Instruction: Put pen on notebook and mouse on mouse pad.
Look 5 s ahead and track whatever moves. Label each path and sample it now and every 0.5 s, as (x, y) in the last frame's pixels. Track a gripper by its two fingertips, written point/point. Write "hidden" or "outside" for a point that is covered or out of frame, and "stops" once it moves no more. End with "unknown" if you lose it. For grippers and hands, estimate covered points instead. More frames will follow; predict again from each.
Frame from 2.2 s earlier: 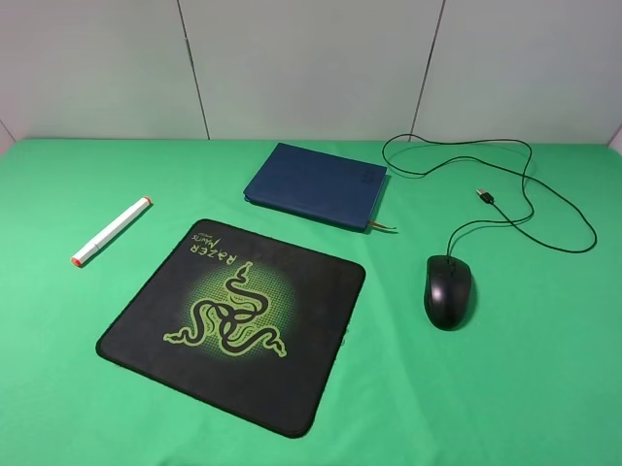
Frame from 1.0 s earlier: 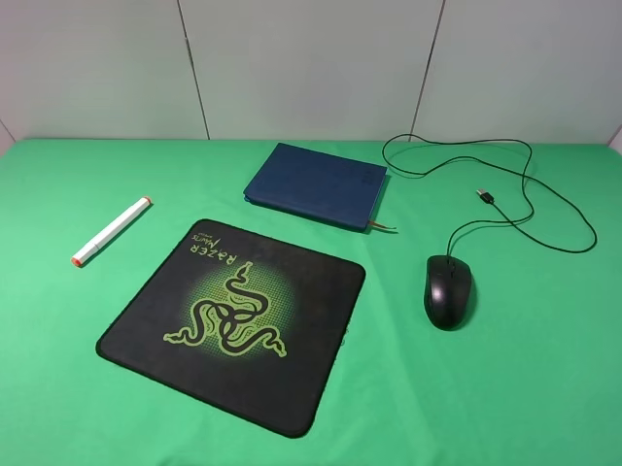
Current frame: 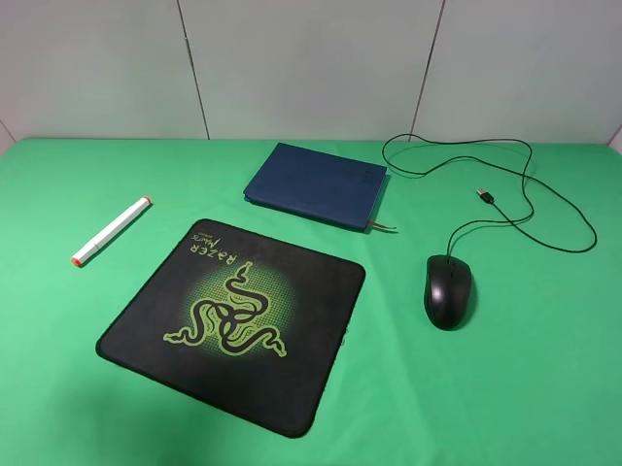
white marker pen with red ends: (112, 231) (112, 231) (112, 231) (112, 231) (112, 231) (112, 231) (112, 231) (112, 227) (118, 198) (159, 149) (232, 141)
left gripper: outside (1, 188)/(56, 192) (16, 215)/(100, 223) (49, 223)/(121, 234) (68, 231)/(127, 241) (80, 238)/(125, 247) (91, 244)/(120, 251) (97, 239)/(111, 243) (101, 210)/(117, 214) (140, 161)/(155, 167) (212, 150)/(223, 158)

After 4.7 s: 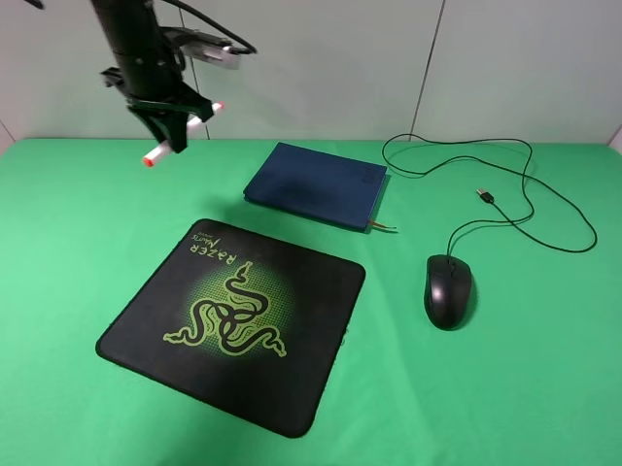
white marker pen with red ends: (184, 134) (259, 144) (284, 160) (315, 158) (316, 165) (317, 173) stops
left gripper: (164, 146)/(179, 152) (238, 153)/(248, 162) (262, 166)/(269, 175) (290, 168)/(296, 178) (292, 174)/(298, 184) (286, 169)/(307, 196) (281, 139)/(304, 165) (275, 107)/(300, 133) (237, 77)/(268, 107) (136, 77)/(186, 112) outside

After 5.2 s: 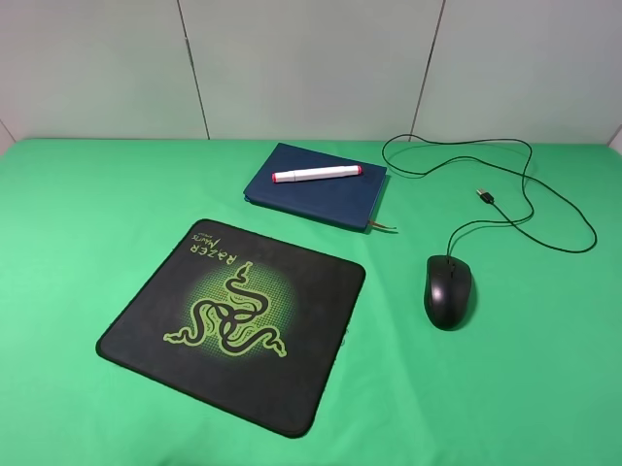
right gripper: outside outside outside outside outside outside outside outside (584, 144)/(620, 138) (490, 206)/(580, 198) (449, 243)/(530, 234)

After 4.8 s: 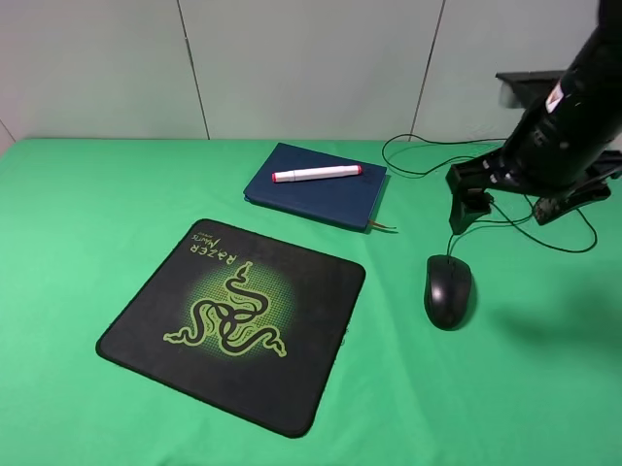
black wired mouse: (448, 292) (448, 292) (448, 292) (448, 292) (447, 291) (448, 288) (450, 278) (437, 276) (397, 279) (341, 284) (298, 293)
right gripper: (456, 233)/(539, 223) (439, 258)/(515, 250) (421, 275)/(495, 268) (413, 296)/(483, 289) (420, 300)/(473, 294) (423, 300)/(470, 294) (424, 291)/(473, 285) (409, 288)/(462, 284) (367, 291)/(425, 288) (310, 295)/(371, 292) (267, 306)/(327, 300)

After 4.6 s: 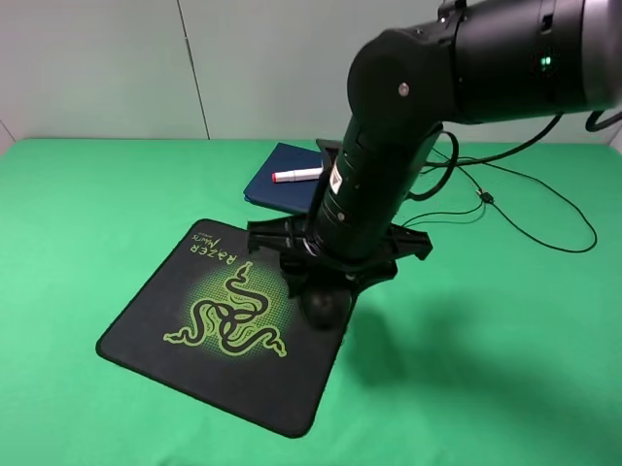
black wired mouse: (326, 285) (287, 296) (249, 306) (229, 312) (231, 315) stops
right gripper: (294, 296)/(356, 293) (256, 309)/(315, 302) (219, 323)/(275, 311) (201, 331)/(254, 316) (200, 333)/(260, 313) (184, 335)/(268, 307) (186, 334)/(264, 306) (202, 304)/(288, 259) (212, 289)/(307, 233) (314, 310)/(397, 263) (469, 327)/(528, 308)

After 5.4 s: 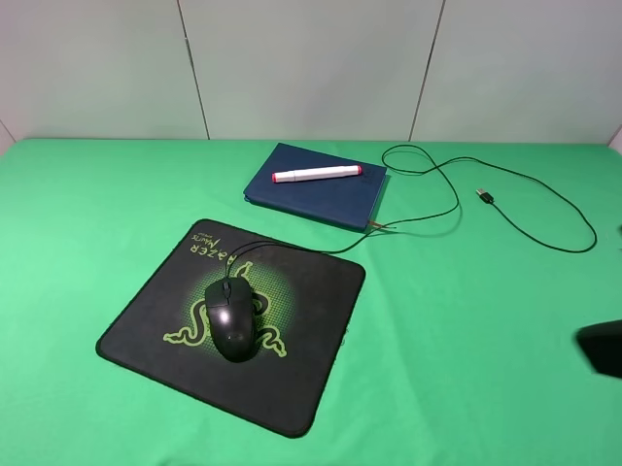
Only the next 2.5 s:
right gripper: (581, 340)/(620, 340) (584, 352)/(620, 352) outside outside outside outside

